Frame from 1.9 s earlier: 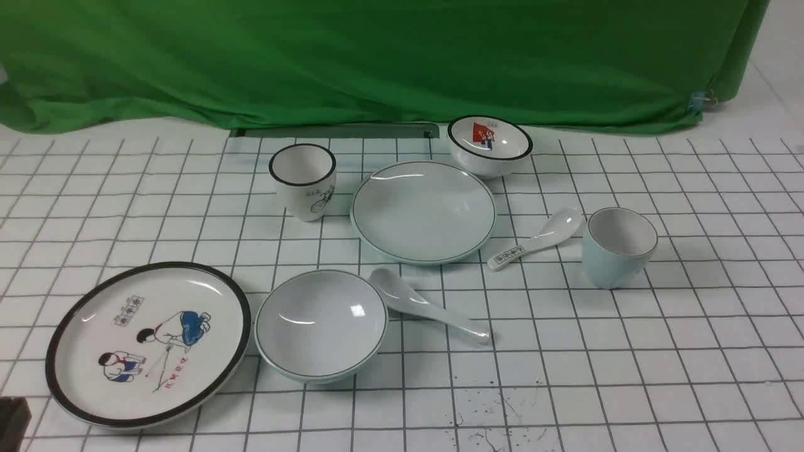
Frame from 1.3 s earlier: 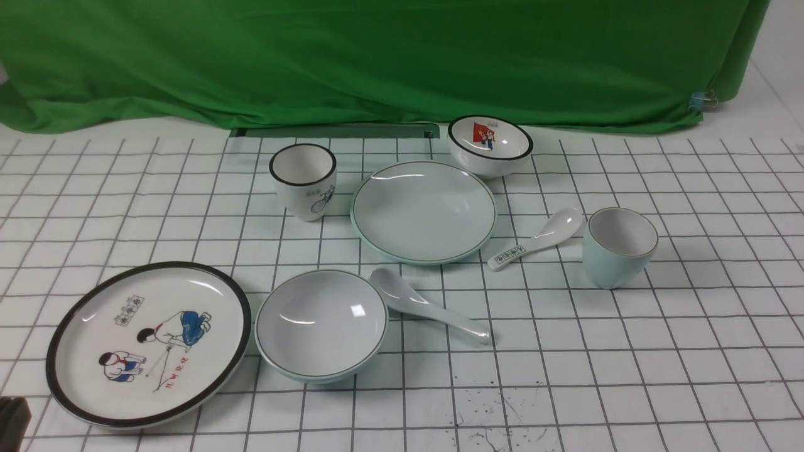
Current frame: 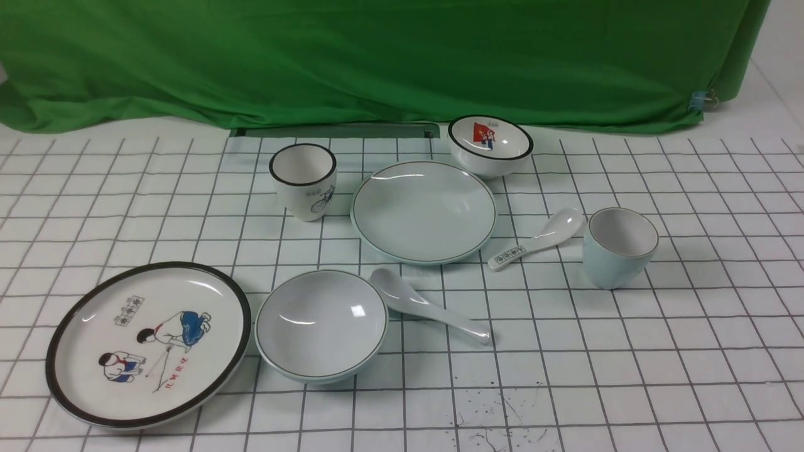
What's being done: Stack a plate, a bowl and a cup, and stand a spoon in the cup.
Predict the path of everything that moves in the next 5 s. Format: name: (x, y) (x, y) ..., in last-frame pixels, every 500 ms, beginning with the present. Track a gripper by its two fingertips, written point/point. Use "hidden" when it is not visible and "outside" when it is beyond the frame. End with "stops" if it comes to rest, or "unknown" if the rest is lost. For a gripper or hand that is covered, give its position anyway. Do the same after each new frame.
pale blue bowl: (322, 326) (322, 326) (322, 326) (321, 327) (329, 312) (401, 181) (431, 193) (426, 187) (422, 189) stops
robot's left gripper: outside outside (170, 260)/(170, 260) (270, 272)/(300, 283) (276, 310)/(296, 319) (343, 166)/(346, 167) (389, 179)/(391, 179) (381, 171)/(387, 173) (352, 148)/(391, 159) (326, 63)/(345, 67) (225, 279)/(243, 287)
robot's right gripper: outside outside (777, 288)/(779, 288) (624, 376)/(625, 375) (624, 378)/(625, 377) (615, 364)/(616, 363) (605, 348)/(606, 347) (605, 349)/(606, 347) (621, 339)/(623, 338) (646, 210)/(668, 203) (630, 230)/(638, 227)

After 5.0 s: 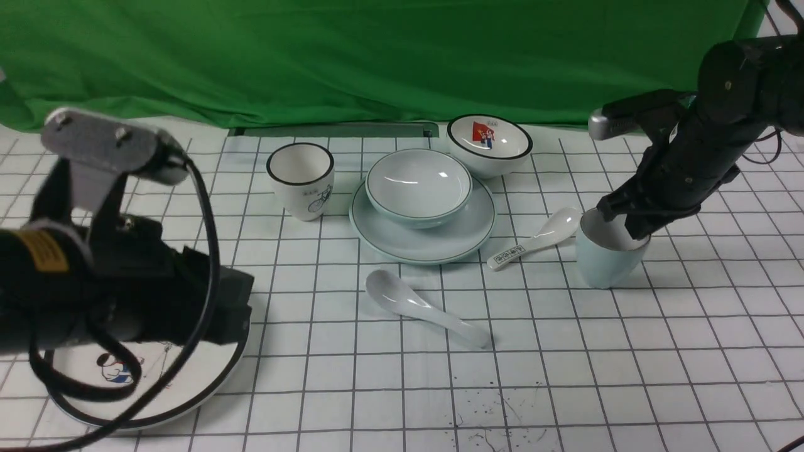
pale blue cup: (612, 247) (515, 105) (423, 164) (424, 172) (425, 177) hidden hidden (425, 177) stops
plain white ceramic spoon: (422, 308) (425, 306) (427, 304) (426, 305) (425, 305) (425, 307) (421, 312) (410, 329) (400, 340) (377, 324) (343, 318)
robot's left gripper: (225, 279)/(243, 287) (245, 303)/(264, 308) (254, 337)/(274, 341) (256, 338)/(276, 342) (301, 292)/(327, 298) (391, 300)/(418, 310) (479, 288)/(497, 297) (422, 342)/(428, 346) (405, 343)/(411, 347) (375, 368)/(382, 372) (291, 267)/(300, 269)
robot's right gripper: (630, 230)/(638, 227) (537, 88)/(543, 85) (442, 142)/(448, 139) (439, 163)/(449, 157) (443, 121)/(475, 105) (521, 90)/(532, 84) (625, 177)/(641, 166) (621, 213)/(637, 202) (623, 200)/(640, 188) (614, 207)/(630, 195) (613, 205)/(629, 193)

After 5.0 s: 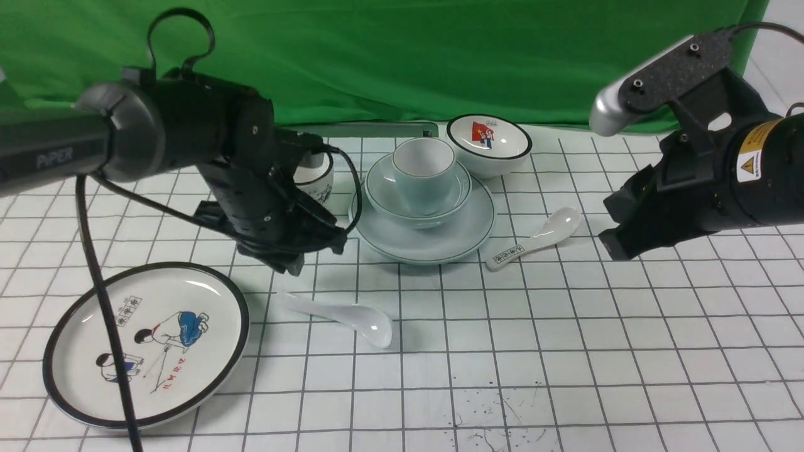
plain white ceramic spoon: (343, 318) (350, 311) (356, 309) (354, 310) (352, 311) (370, 270) (401, 201) (431, 132) (428, 134) stops
robot's left gripper: (291, 267)/(300, 269) (400, 277)/(407, 280) (381, 326)/(389, 330) (372, 265)/(385, 272) (350, 296)/(388, 315) (357, 280)/(367, 285) (433, 27)/(445, 31) (440, 109)/(450, 113) (416, 107)/(445, 117) outside (95, 214)/(95, 214)
robot's right gripper: (613, 205)/(629, 193) (611, 202)/(627, 190) (611, 202)/(628, 190) (610, 199)/(626, 187) (610, 199)/(627, 187) (610, 200)/(627, 188) (607, 193)/(625, 180) (607, 195)/(626, 182) (675, 213)/(682, 207) outside (727, 400)/(731, 397)

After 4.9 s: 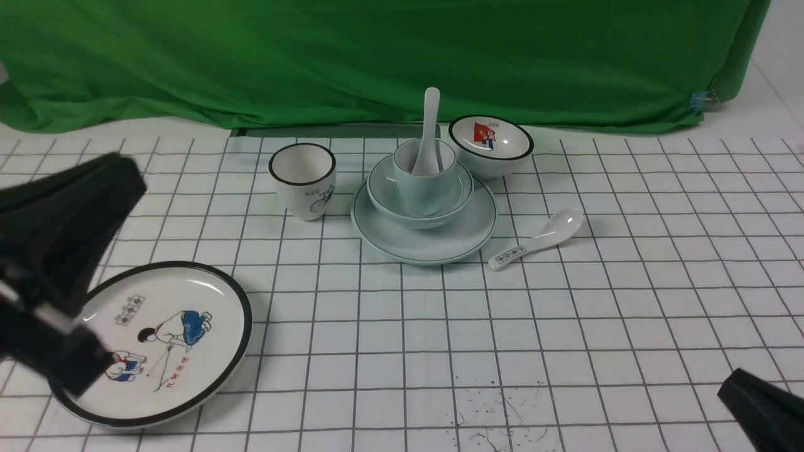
robot's left gripper: (132, 173)/(132, 173) (83, 282)/(83, 282) (107, 308)/(107, 308) (113, 316)/(113, 316) (113, 316)/(113, 316) outside (38, 419)/(38, 419) stops
robot's right gripper: (737, 377)/(739, 375) outside outside outside outside stops

